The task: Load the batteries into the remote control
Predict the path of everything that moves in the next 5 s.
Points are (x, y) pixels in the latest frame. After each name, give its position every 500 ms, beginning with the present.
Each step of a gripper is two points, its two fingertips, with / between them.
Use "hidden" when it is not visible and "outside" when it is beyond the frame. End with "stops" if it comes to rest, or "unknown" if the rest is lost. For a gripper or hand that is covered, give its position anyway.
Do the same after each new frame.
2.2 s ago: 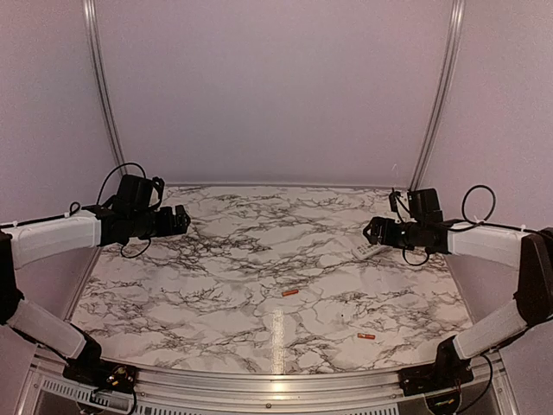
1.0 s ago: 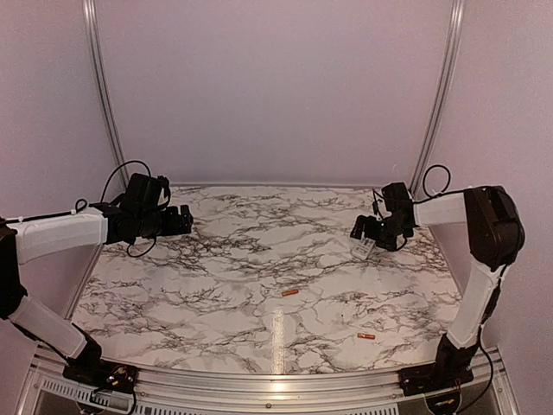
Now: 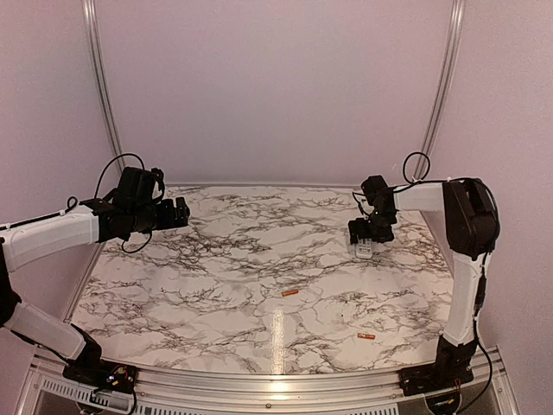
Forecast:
white remote control: (364, 246) (363, 246) (363, 246) (365, 246) (351, 215) (310, 174) (268, 156) (259, 159) (257, 162) (255, 178) (258, 192)
robot's left gripper: (158, 217)/(189, 212) (166, 213)/(197, 211) (169, 214)/(200, 212) (171, 214)/(201, 213) (179, 215)/(208, 214) (210, 193)/(227, 195) (246, 188)/(254, 197) (266, 178)/(274, 188) (268, 176)/(274, 181) (252, 195)/(264, 200) (253, 209)/(267, 214)
robot's right gripper: (352, 243)/(377, 241) (354, 239)/(370, 238) (353, 239)/(367, 238) (351, 242)/(370, 240) (346, 236)/(359, 235) (300, 156)/(306, 158) (261, 140)/(259, 141) (254, 150)/(250, 150) (255, 150)/(249, 149) (257, 166)/(271, 164) (254, 179)/(272, 180)

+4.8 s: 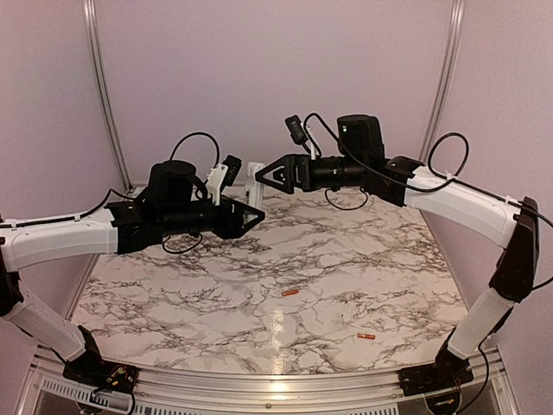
white remote control: (254, 192) (262, 193) (268, 205) (273, 217) (278, 228) (274, 245) (269, 257) (267, 261) stops
white battery cover: (252, 199) (261, 200) (266, 212) (271, 224) (277, 236) (272, 253) (267, 266) (265, 270) (264, 271) hidden hidden
robot's left gripper: (250, 210)/(263, 215) (256, 211)/(271, 215) (258, 215)/(274, 220) (253, 211)/(278, 220) (228, 204)/(253, 230) (247, 239)/(257, 276) (258, 259)/(262, 287) (257, 258)/(261, 279) (259, 260)/(262, 282) stops
robot's right gripper: (256, 177)/(274, 177) (257, 179)/(273, 182) (258, 183)/(269, 185) (263, 183)/(267, 184) (275, 206)/(277, 207) (268, 230)/(270, 232) (258, 239)/(260, 242) (258, 240)/(259, 243) stops

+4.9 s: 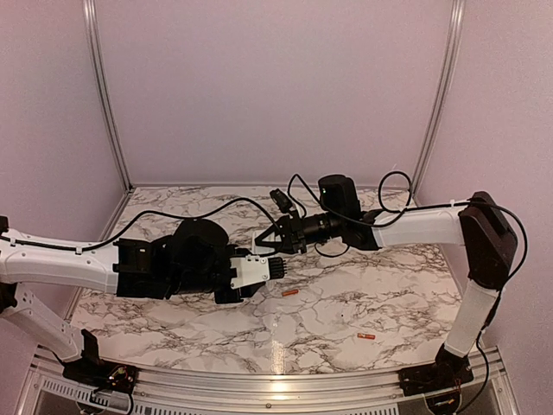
robot's left gripper: (260, 262)/(263, 282) (259, 262)/(262, 280) (258, 259)/(261, 278) (260, 265)/(263, 283) (256, 263)/(259, 282) (247, 244)/(263, 269) (250, 253)/(267, 266) (247, 260)/(260, 281) (249, 258)/(262, 281) (251, 260)/(262, 281) (245, 239)/(258, 259)
robot's right gripper: (256, 243)/(257, 245) (255, 242)/(257, 245) (256, 244)/(258, 247) (260, 244)/(261, 247) (264, 244)/(265, 247) (269, 242)/(271, 245) (271, 238)/(274, 240) (263, 243)/(266, 246) (260, 246)/(263, 248) stops

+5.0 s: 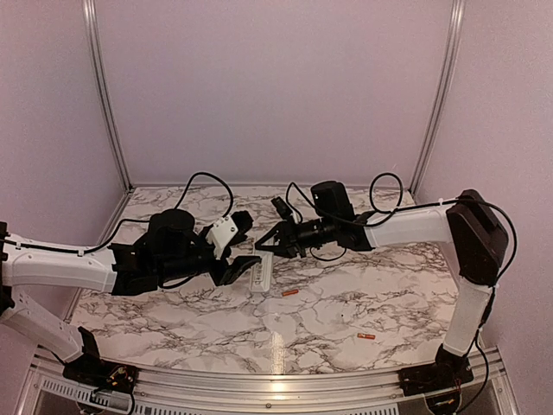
white remote control: (262, 266) (266, 273) (265, 274) (264, 273) (264, 272) (268, 271) (272, 268) (293, 262) (318, 244) (329, 245) (340, 245)
white battery cover: (259, 274) (263, 281) (263, 282) (263, 281) (261, 282) (260, 285) (256, 290) (253, 284) stops
robot's left gripper: (245, 238)/(258, 259) (248, 263)/(256, 291) (256, 269)/(260, 295) (257, 268)/(261, 291) (252, 260)/(258, 283) (248, 263)/(254, 285) (243, 265)/(250, 287) (241, 238)/(259, 260) (255, 245)/(272, 265) (269, 257)/(281, 271) (281, 276)/(289, 287)
robot's right gripper: (256, 247)/(259, 249) (258, 255)/(261, 258) (256, 256)/(259, 259) (255, 255)/(258, 258) (255, 255)/(257, 258) (261, 251)/(263, 255) (267, 248)/(269, 251) (292, 241)/(294, 244) (319, 223)/(319, 224) (330, 226)/(331, 225) (339, 227)/(340, 227)

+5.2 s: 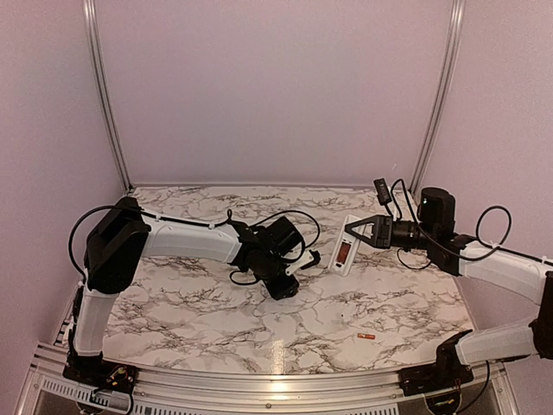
white remote control: (346, 246) (345, 246) (336, 245) (325, 246) (326, 245) (327, 246) (327, 246) (317, 247) (301, 246) (298, 243) (297, 240)
orange battery: hidden hidden hidden (261, 259) (232, 296) hidden (224, 306) (249, 274) (287, 243) (296, 246) (296, 246)
robot's left gripper: (286, 284)/(293, 295) (283, 293)/(284, 295) (265, 271)/(267, 273) (255, 273)/(257, 274) (218, 310)/(220, 312) (216, 309)/(223, 315) (222, 308)/(224, 310) (255, 242)/(257, 243) (290, 236)/(293, 238) (298, 236)/(301, 238) (299, 236)/(302, 238)
robot's right gripper: (346, 228)/(348, 228) (347, 228)/(348, 229) (340, 226)/(341, 227) (327, 224)/(328, 225) (327, 227)/(328, 228) (329, 227)/(330, 229) (331, 227)/(332, 228) (317, 229)/(318, 231) (304, 226)/(304, 228) (301, 221)/(301, 224) (302, 219)/(301, 221)

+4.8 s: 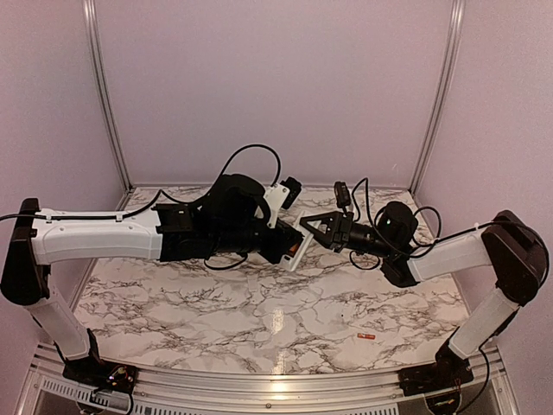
white remote control: (297, 241) (297, 240) (297, 240) (297, 240) (296, 241) (290, 255) (283, 265) (278, 269) (276, 272) stops
orange battery: (296, 246) (296, 246) (296, 245) (297, 242) (296, 246) (289, 259) (283, 269) (279, 272) (277, 275) stops
robot's left gripper: (297, 236)/(300, 237) (299, 237)/(302, 239) (296, 240)/(301, 243) (293, 241)/(303, 247) (279, 224)/(295, 234) (266, 229)/(271, 248) (274, 252)/(274, 268) (276, 259)/(276, 273) (278, 261)/(278, 274) stops
robot's right gripper: (301, 220)/(301, 223) (302, 217)/(301, 220) (301, 219)/(301, 221) (302, 218)/(301, 220) (300, 221)/(300, 223) (298, 230)/(297, 232) (282, 241)/(281, 243) (277, 245)/(276, 247) (275, 246)/(274, 248) stops

